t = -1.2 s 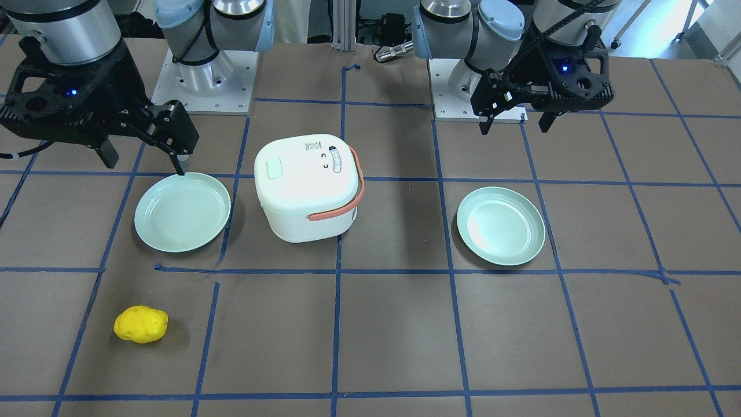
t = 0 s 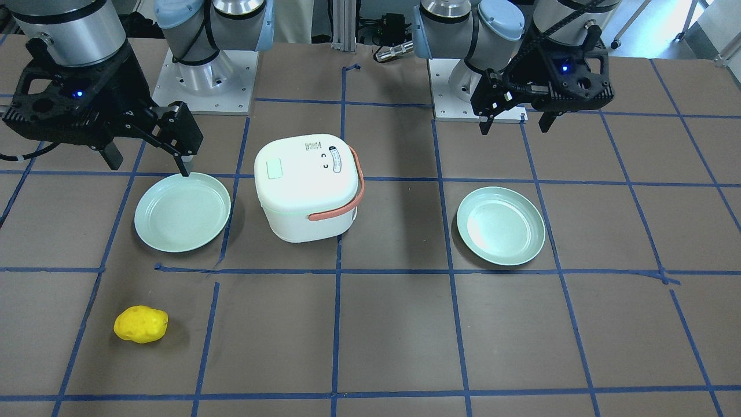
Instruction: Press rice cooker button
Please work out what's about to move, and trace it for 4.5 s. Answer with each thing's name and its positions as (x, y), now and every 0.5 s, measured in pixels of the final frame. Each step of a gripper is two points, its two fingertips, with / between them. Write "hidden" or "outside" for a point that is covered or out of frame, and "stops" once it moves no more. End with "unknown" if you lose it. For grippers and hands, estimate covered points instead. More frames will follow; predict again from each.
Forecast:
white rice cooker lid: (306, 171) (306, 171) (306, 171) (306, 171) (306, 171) (306, 171) (306, 171) (306, 171) (320, 158) (341, 138)
robot's right gripper: (185, 172)/(120, 165) (185, 171)/(121, 164) (239, 166)/(183, 162) (272, 161)/(254, 160) (280, 162)/(280, 162) (274, 169)/(274, 169) (272, 169)/(272, 169) (272, 169)/(272, 169) (267, 164)/(233, 163) (202, 156)/(141, 149)

